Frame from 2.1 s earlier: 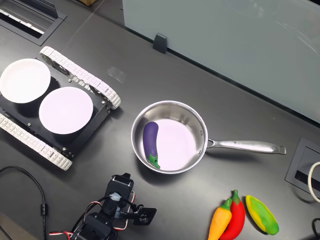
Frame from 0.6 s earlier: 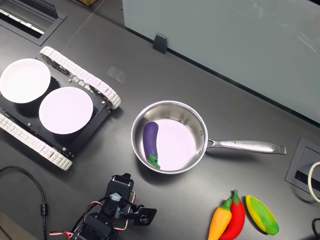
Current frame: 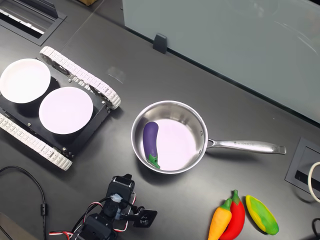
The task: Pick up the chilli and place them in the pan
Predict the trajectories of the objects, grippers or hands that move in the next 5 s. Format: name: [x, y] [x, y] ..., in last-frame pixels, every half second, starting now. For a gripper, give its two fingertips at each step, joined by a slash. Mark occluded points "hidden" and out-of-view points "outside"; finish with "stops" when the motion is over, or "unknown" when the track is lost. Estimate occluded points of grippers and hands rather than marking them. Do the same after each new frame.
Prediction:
black robot gripper: [129, 175]/[127, 179] [130, 175]/[127, 179] [130, 173]/[127, 177] [130, 171]/[128, 175] [136, 170]/[134, 175] [148, 170]/[145, 174] [160, 172]/[157, 176] [174, 177]/[170, 181] [199, 188]/[195, 191] [217, 198]/[211, 201] [234, 209]/[228, 212]

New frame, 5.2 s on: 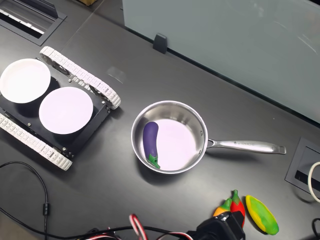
black robot gripper: [241, 213]/[234, 216] [248, 212]/[236, 219] [255, 211]/[238, 222] [262, 209]/[239, 224] [263, 214]/[238, 227] [262, 218]/[235, 229] [261, 222]/[231, 230] [260, 228]/[229, 230] [260, 232]/[227, 231] stops

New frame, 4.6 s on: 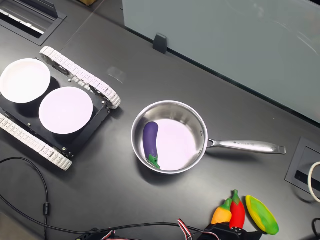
orange toy carrot: [220, 221] [220, 221] [220, 221] [219, 221] [219, 221] [220, 221] [219, 221] [218, 220] [218, 220] [214, 218] [209, 216]
black robot gripper: [262, 233]/[227, 232] [259, 233]/[226, 230] [260, 234]/[226, 230] [258, 232]/[226, 227] [259, 235]/[227, 227] [260, 236]/[228, 228] [260, 233]/[228, 226] [258, 231]/[228, 224] [256, 231]/[228, 224] [252, 228]/[227, 222] [248, 225]/[226, 220]

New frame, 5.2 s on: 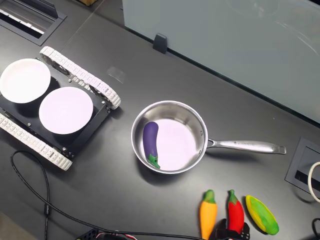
red chilli pepper: [234, 218] [229, 218] [227, 219] [252, 223] [261, 215] [249, 189] [207, 147] [171, 127] [161, 123] [156, 123] [160, 127]
orange toy carrot: [207, 215] [200, 215] stops
black robot gripper: [246, 224]/[225, 220] [238, 223]/[224, 221] [235, 226]/[223, 225] [261, 235]/[247, 233] [271, 227]/[253, 226] [259, 199]/[242, 201] [216, 151]/[204, 157] [178, 126]/[172, 134] [168, 121]/[164, 129] [163, 119]/[159, 128] [165, 121]/[160, 132]

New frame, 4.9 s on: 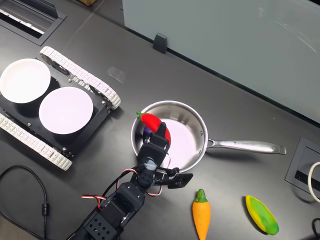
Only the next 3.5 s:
red chilli pepper: [156, 127] [175, 130] stops
black robot gripper: [163, 122]/[159, 131] [170, 114]/[162, 134] [170, 113]/[158, 136] [152, 126]/[144, 145] [135, 139]/[130, 155] [131, 154]/[128, 164] [133, 166]/[130, 171] [134, 169]/[131, 173]

